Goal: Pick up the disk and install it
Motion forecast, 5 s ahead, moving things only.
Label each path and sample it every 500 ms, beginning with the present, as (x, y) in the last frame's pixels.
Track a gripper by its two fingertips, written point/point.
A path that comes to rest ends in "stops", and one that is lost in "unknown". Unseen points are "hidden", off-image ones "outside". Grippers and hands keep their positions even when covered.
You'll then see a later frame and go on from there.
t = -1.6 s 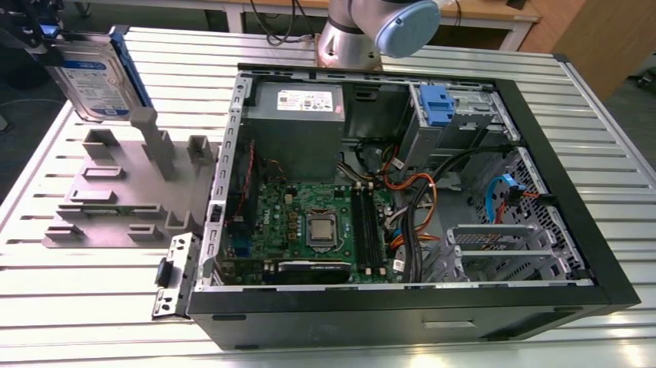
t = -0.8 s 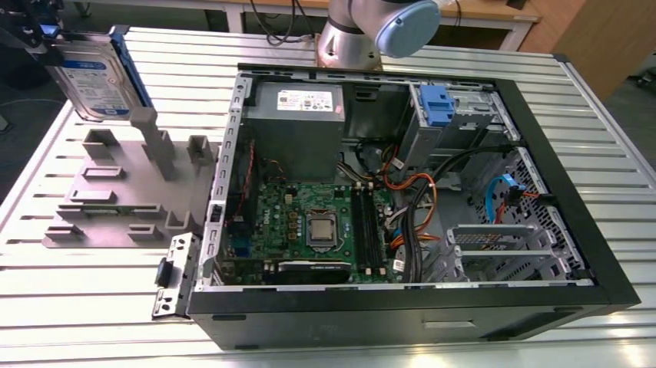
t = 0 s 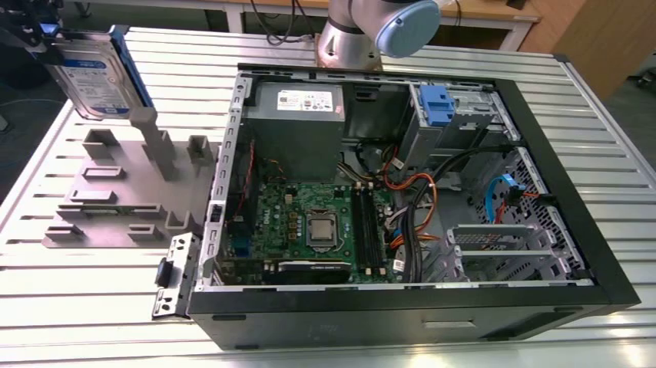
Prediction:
hard disk in blue caddy: (98, 79) (98, 76) (97, 74) (97, 74) (96, 74) (96, 73) (95, 70) (93, 68) stops
gripper: (63, 49)/(55, 62) (62, 46)/(54, 59) (61, 45)/(53, 58) (61, 44)/(52, 57) (61, 44)/(52, 57) (60, 43)/(52, 56) (59, 41)/(50, 53) (57, 37)/(48, 50) stops

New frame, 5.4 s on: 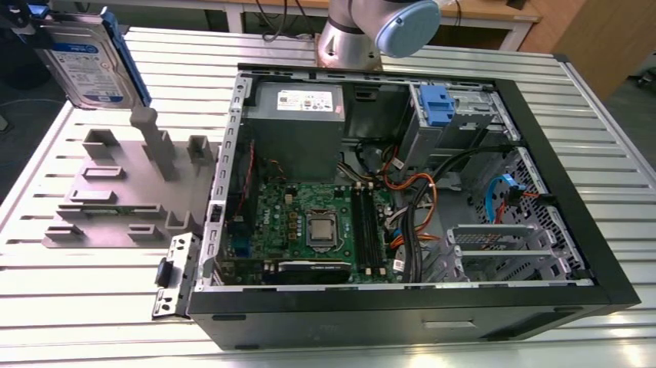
hard disk in blue caddy: (90, 63) (89, 60) (85, 55) (81, 49) (77, 41) (73, 33) (69, 26) (67, 20) (66, 16) (65, 11) (62, 7)
gripper: (54, 33)/(45, 46) (52, 29)/(43, 42) (49, 24)/(39, 37) (44, 16)/(35, 29) (40, 8)/(29, 21) outside/(23, 11) outside/(17, 1) outside outside outside outside

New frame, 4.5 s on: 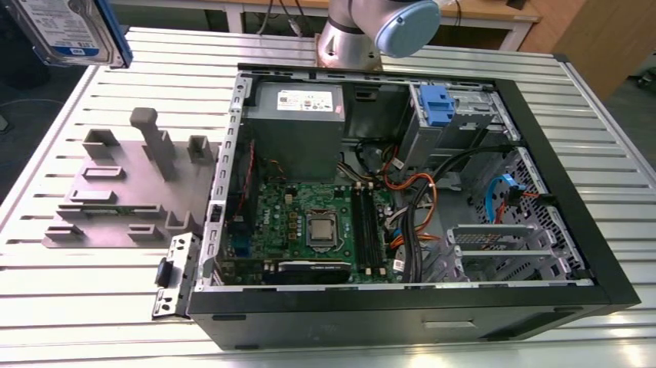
hard disk in blue caddy: (65, 11) (62, 7) (60, 4) (57, 2) (55, 0) (53, 0) (50, 0) (49, 0) (48, 0) stops

